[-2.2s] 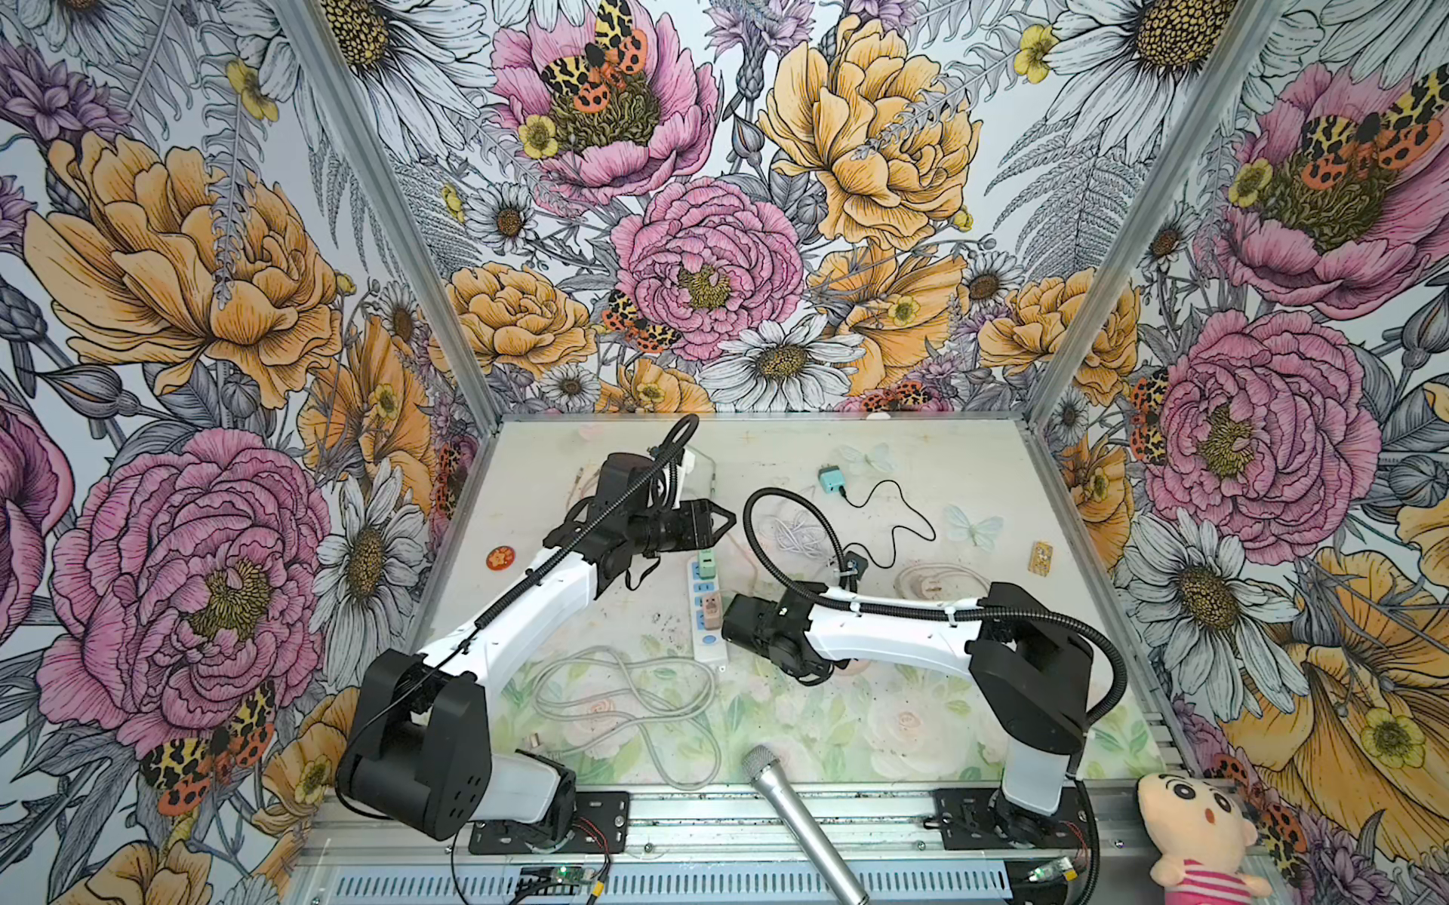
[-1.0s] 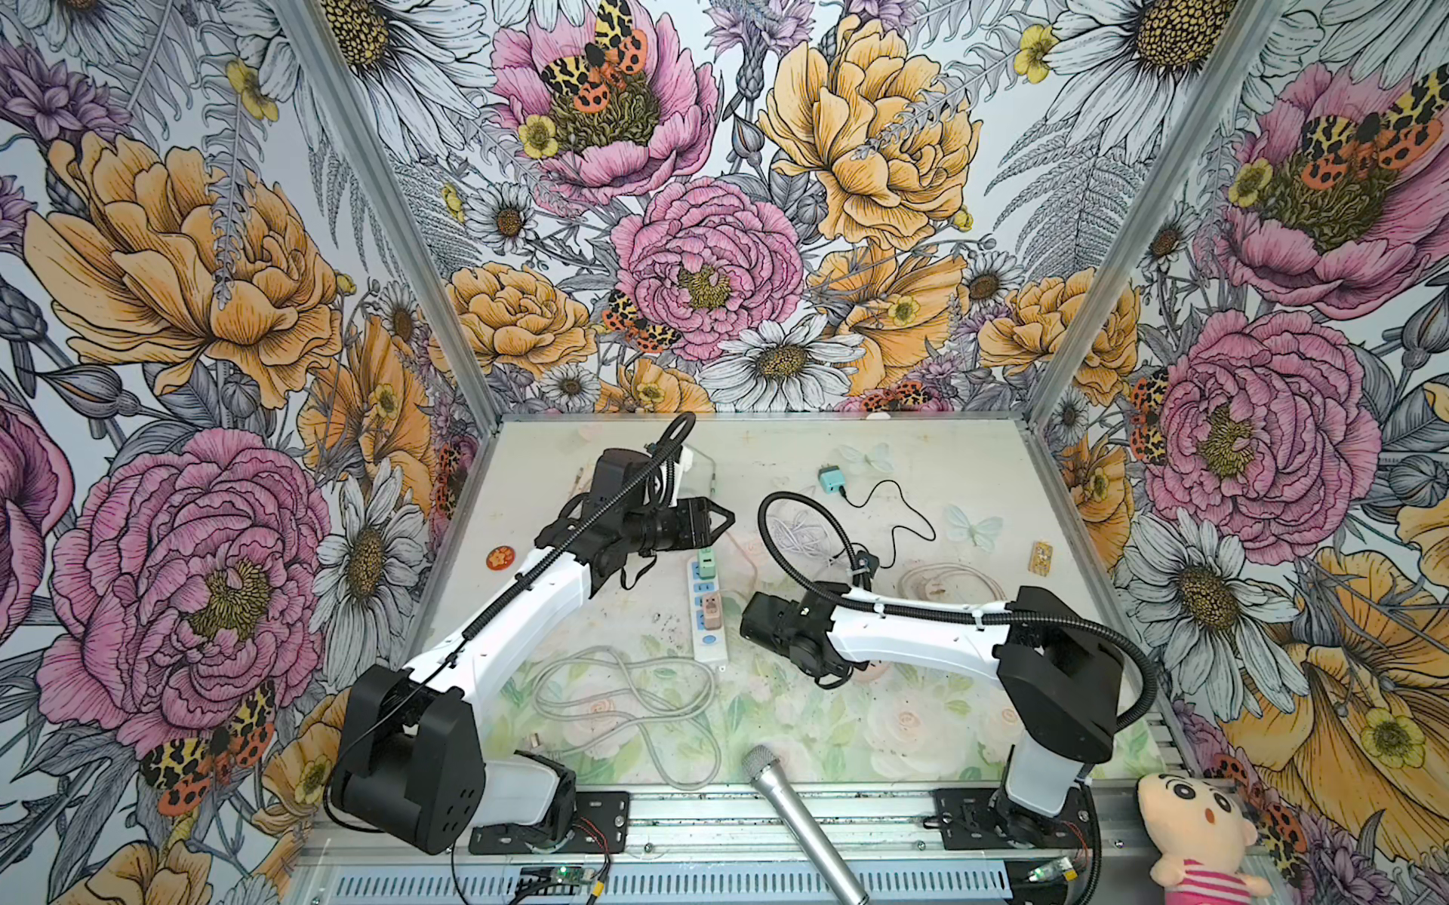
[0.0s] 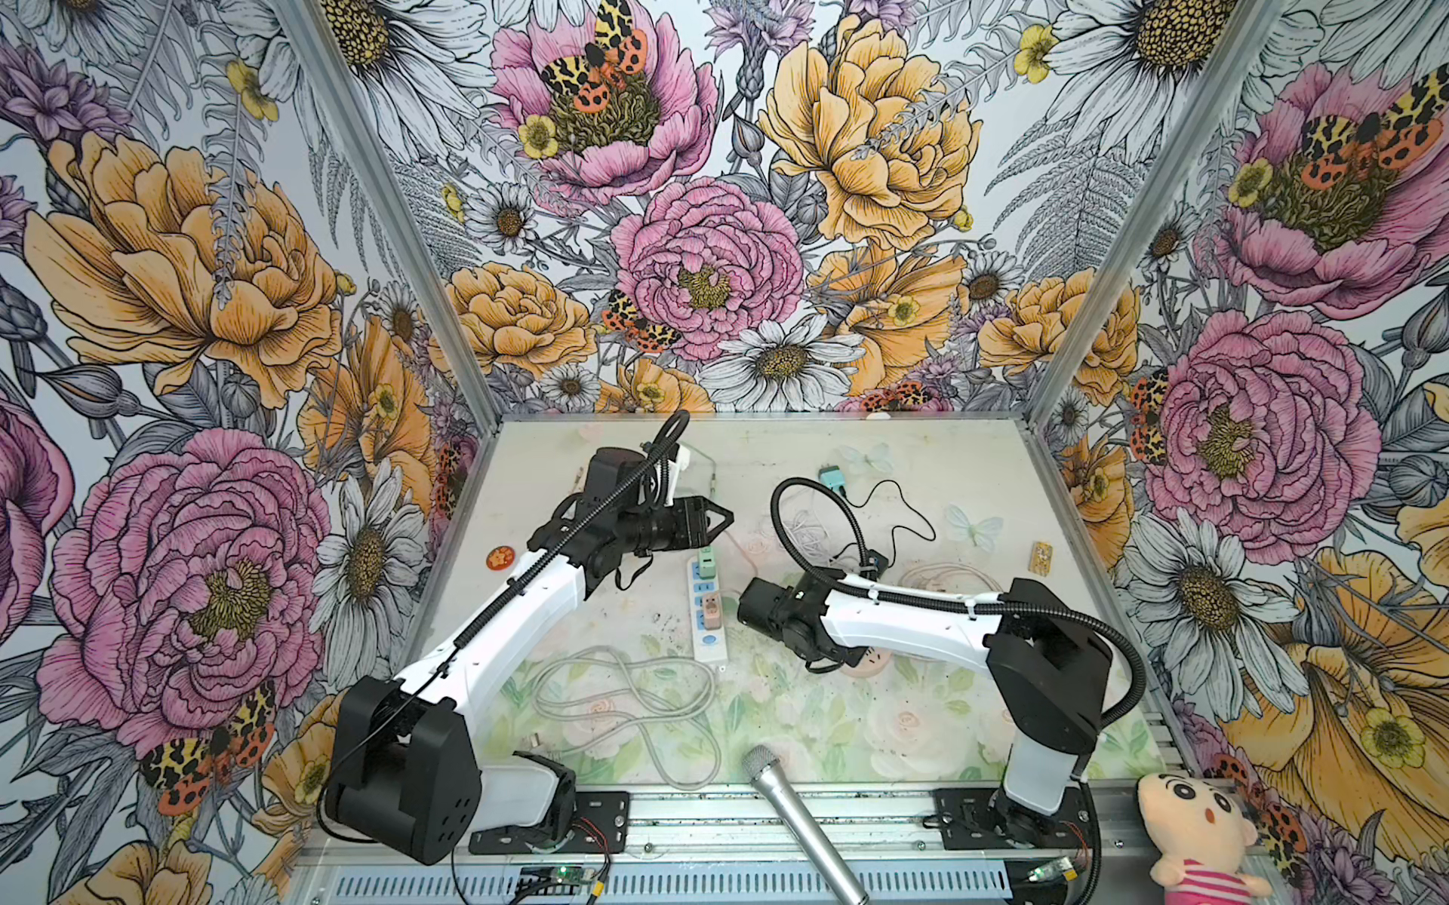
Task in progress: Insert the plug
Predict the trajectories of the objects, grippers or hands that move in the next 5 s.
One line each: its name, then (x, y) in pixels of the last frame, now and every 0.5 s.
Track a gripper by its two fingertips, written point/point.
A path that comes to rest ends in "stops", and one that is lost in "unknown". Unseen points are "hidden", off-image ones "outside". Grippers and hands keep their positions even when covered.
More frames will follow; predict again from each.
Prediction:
left gripper: (736, 514)/(736, 520) (740, 511)/(740, 518) (743, 514)/(743, 520) (744, 514)/(744, 520) (745, 512)/(745, 519) (746, 507)/(746, 514) (752, 499)/(752, 506) (777, 484)/(777, 491) (820, 467)/(819, 474) (823, 470)/(816, 479) (814, 474)/(805, 482)
right gripper: (743, 595)/(740, 611) (743, 586)/(740, 602) (758, 568)/(754, 584) (771, 563)/(765, 579) (774, 558)/(767, 574) (771, 559)/(764, 575) (813, 570)/(808, 589) (887, 558)/(885, 578) (947, 512)/(945, 525) (920, 495)/(920, 508) (880, 490)/(885, 503)

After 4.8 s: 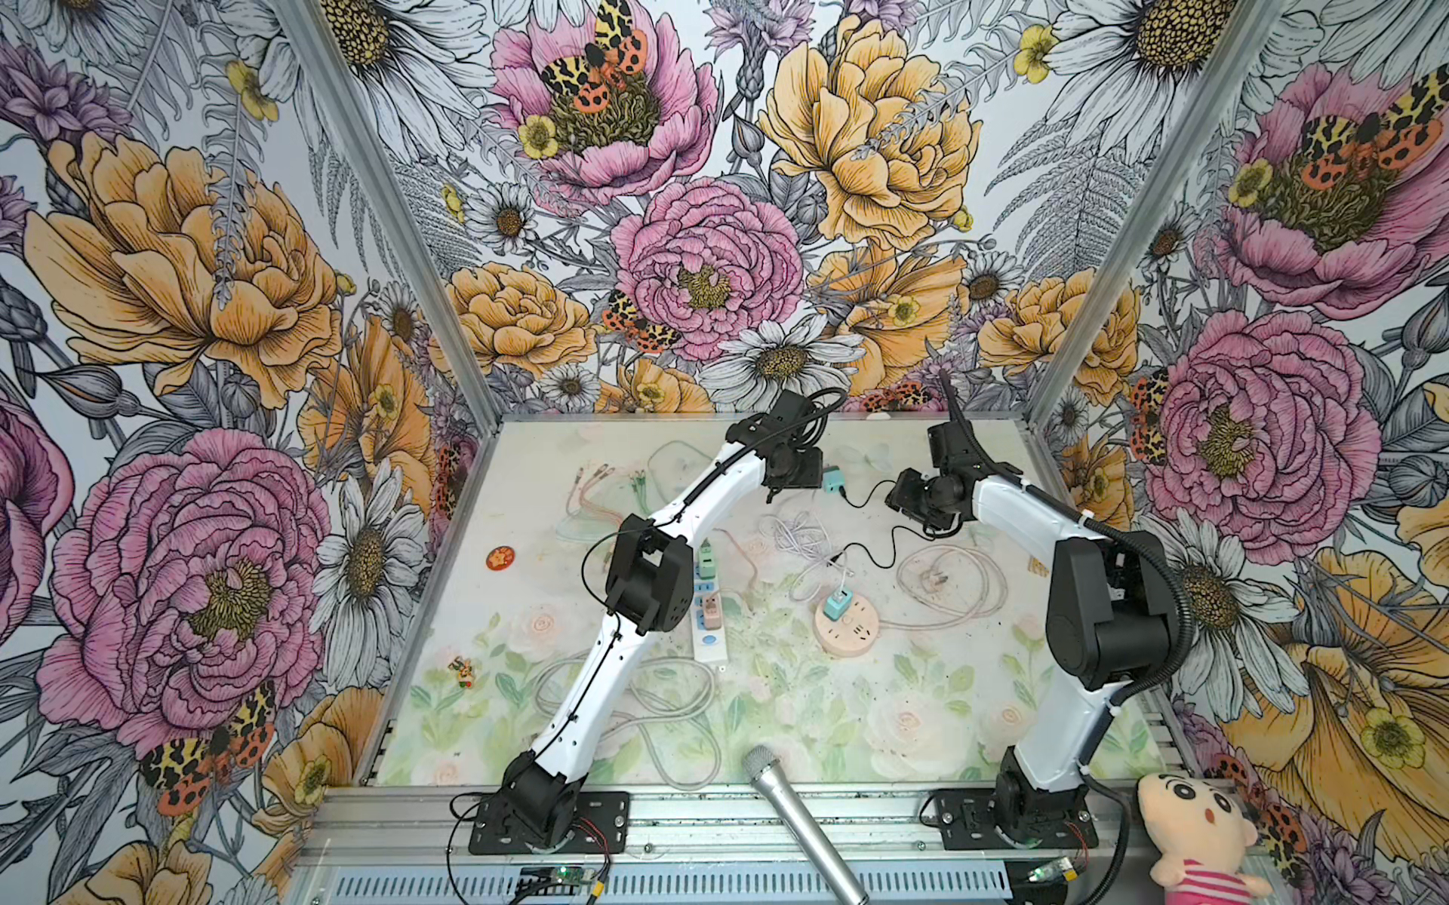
teal plug with black cable: (831, 480) (831, 480) (833, 482) (868, 495) (872, 495) (872, 495) (872, 495) (862, 501) (850, 518) (847, 534) (848, 541)
left gripper: (820, 475)/(811, 484) (806, 473)/(797, 480) (795, 484)/(786, 491) (812, 479)/(803, 488) (843, 468)/(837, 477) (838, 476)/(834, 484) (815, 440)/(814, 447) (799, 436)/(799, 443) (812, 464)/(809, 472) (835, 488)/(828, 497) (849, 513)/(838, 525)
right gripper: (888, 493)/(890, 507) (869, 484)/(878, 498) (865, 486)/(872, 495) (911, 497)/(918, 507) (909, 501)/(918, 513) (894, 482)/(903, 499) (881, 479)/(891, 499) (863, 487)/(877, 505) (845, 505)/(863, 519) (870, 496)/(881, 508) (898, 506)/(904, 517)

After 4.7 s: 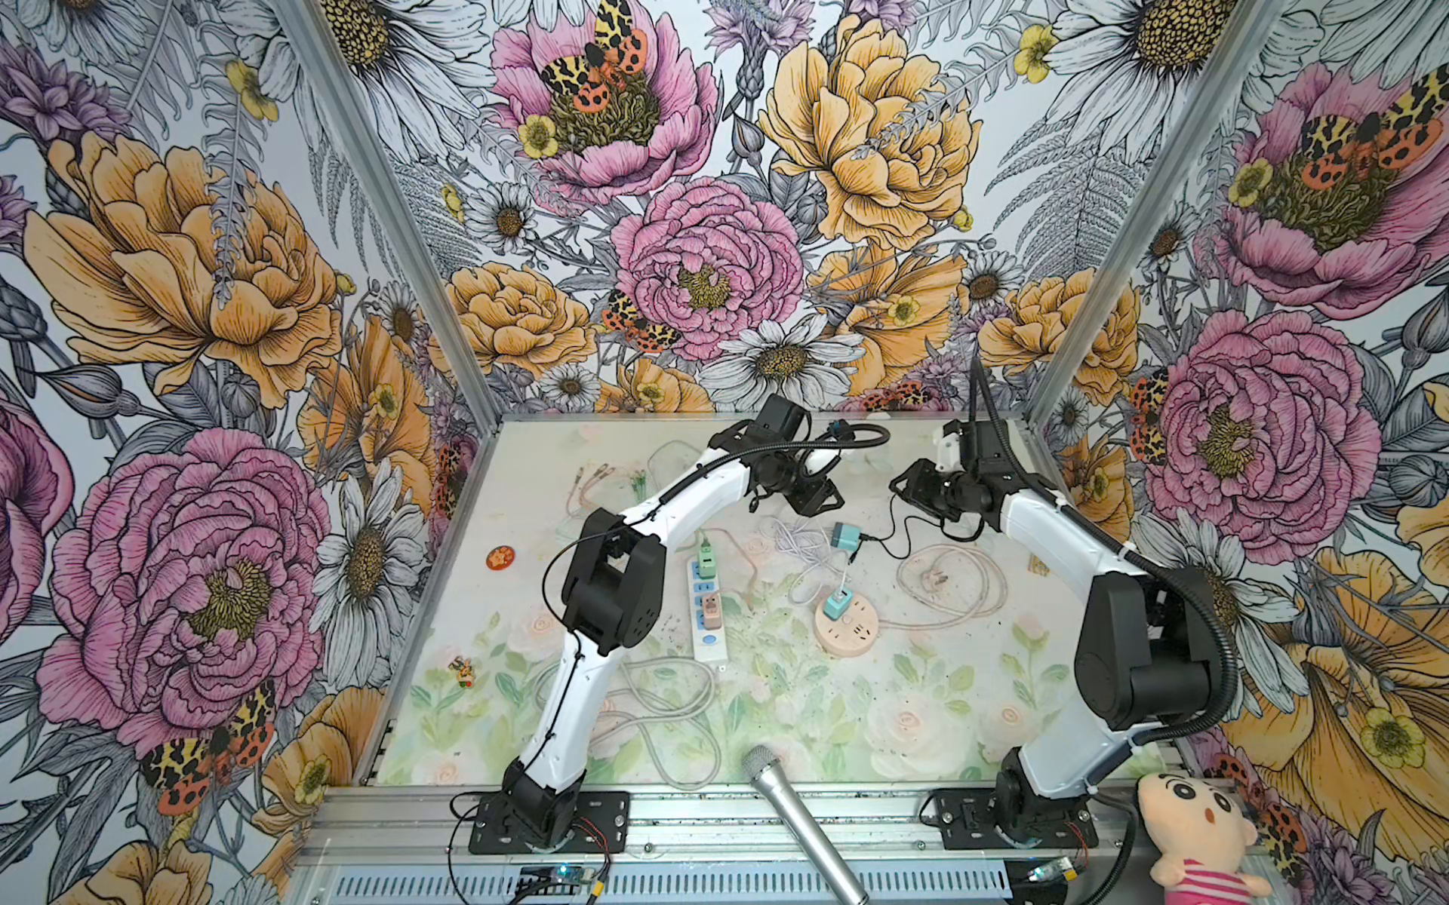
teal plug with black cable: (847, 538) (848, 543) (853, 545) (856, 544) (860, 546) (868, 550) (876, 554) stops
left gripper: (844, 498)/(835, 507) (853, 524)/(840, 538) (860, 534)/(846, 550) (863, 533)/(849, 548) (867, 534)/(853, 551) (874, 537)/(860, 556) (881, 541)/(867, 561) (881, 541)/(867, 561) (888, 545)/(874, 566) stops
right gripper: (890, 484)/(897, 495) (903, 520)/(909, 531) (908, 539)/(916, 551) (907, 544)/(916, 556) (905, 548)/(914, 560) (904, 554)/(912, 565) (903, 559)/(910, 570) (901, 563)/(908, 572) stops

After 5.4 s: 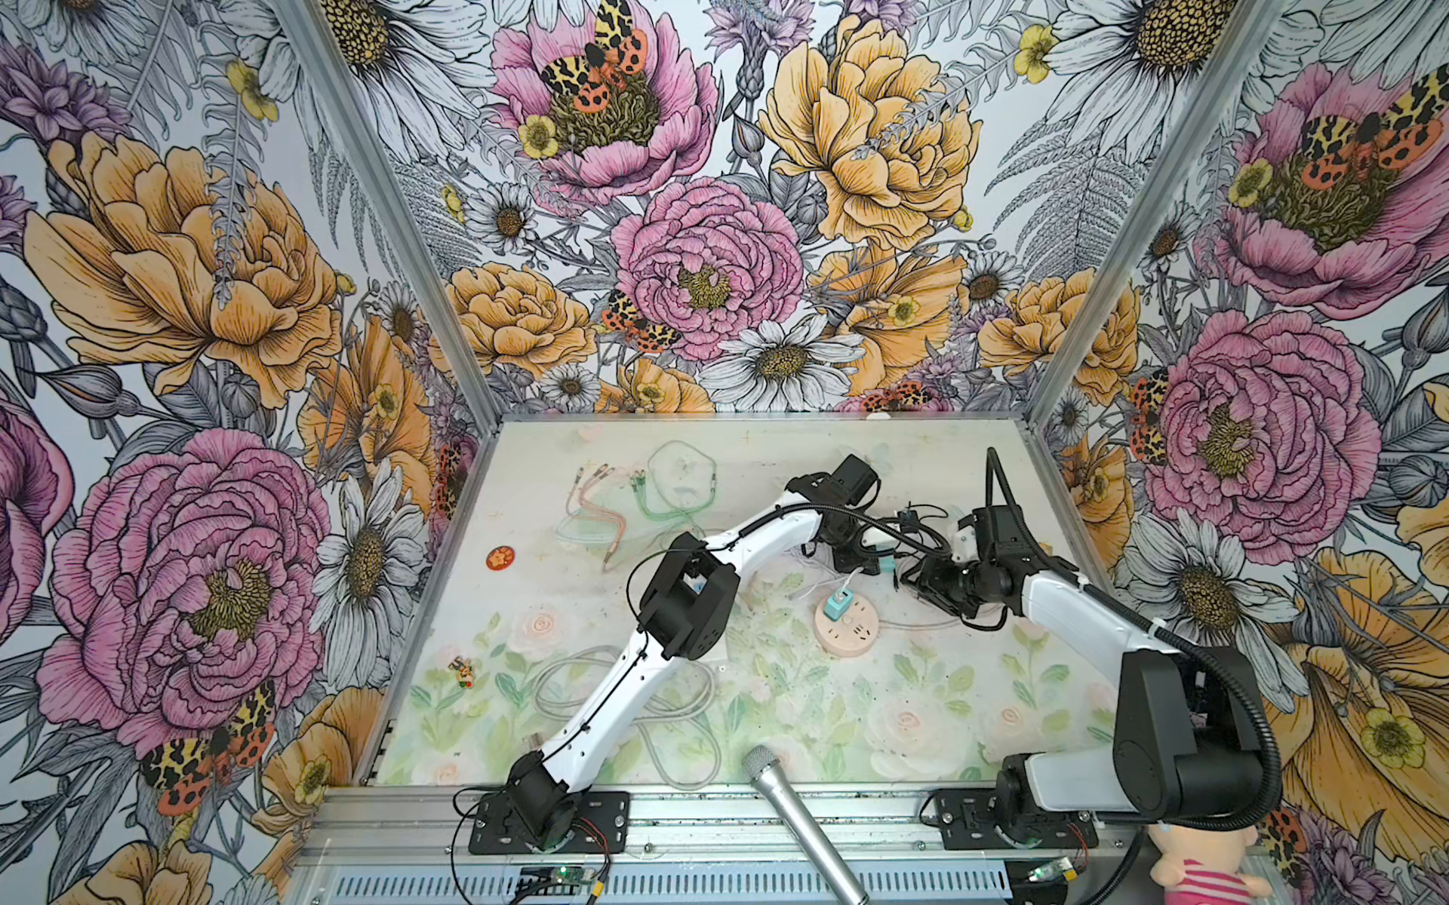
teal plug with black cable: (885, 561) (867, 509) (860, 518) (866, 512) (875, 515) (884, 521) (891, 523) (897, 527) (905, 543) (894, 579) hidden
left gripper: (890, 550)/(876, 570) (869, 495)/(863, 523) (854, 505)/(860, 534) (859, 501)/(868, 526) (867, 505)/(874, 530) (875, 511)/(881, 536) (878, 514)/(883, 541) (870, 516)/(878, 543) (840, 518)/(850, 544) (804, 530)/(803, 552) (770, 543)/(763, 566)
right gripper: (901, 572)/(908, 581) (921, 543)/(935, 566) (908, 518)/(924, 541) (895, 512)/(909, 535) (887, 512)/(901, 536) (881, 513)/(894, 538) (881, 514)/(893, 538) (888, 517)/(898, 538) (899, 532)/(909, 553) (883, 574)/(889, 594) (851, 593)/(860, 609)

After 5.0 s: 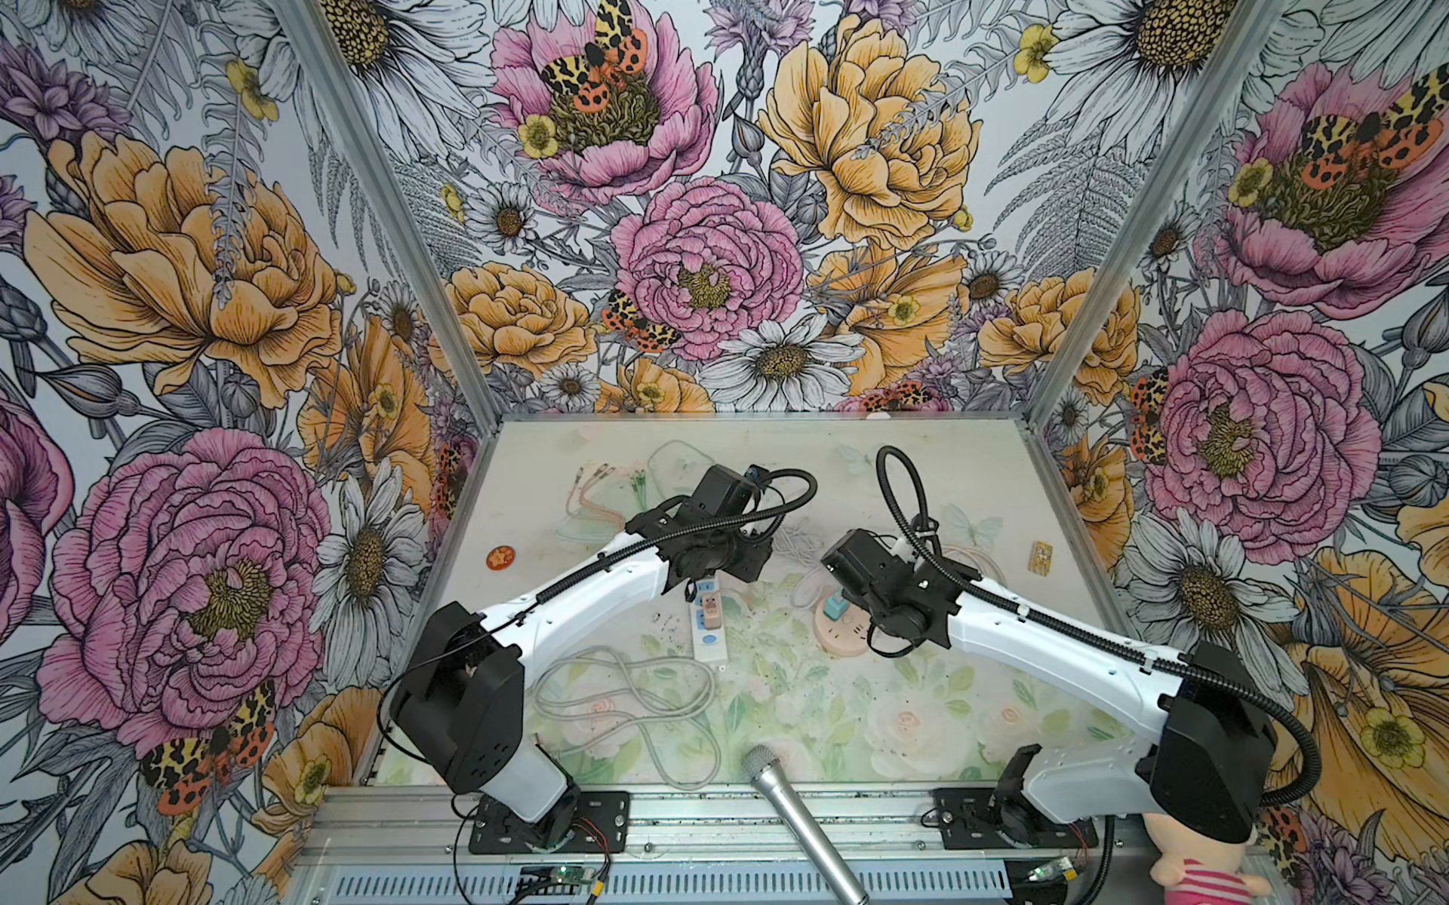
left gripper: (770, 543)/(763, 566) (766, 543)/(759, 566) (765, 543)/(758, 566) (766, 543)/(759, 566) (769, 544)/(762, 566) (773, 549)/(765, 569) (773, 554)/(764, 574) (773, 559)/(764, 580) (775, 565)/(766, 586) stops
right gripper: (851, 593)/(860, 609) (840, 602)/(849, 618) (832, 607)/(841, 623) (828, 611)/(837, 627) (826, 612)/(835, 627) (823, 613)/(832, 629) (819, 614)/(828, 630) (817, 616)/(826, 632) (819, 619)/(828, 634) stops

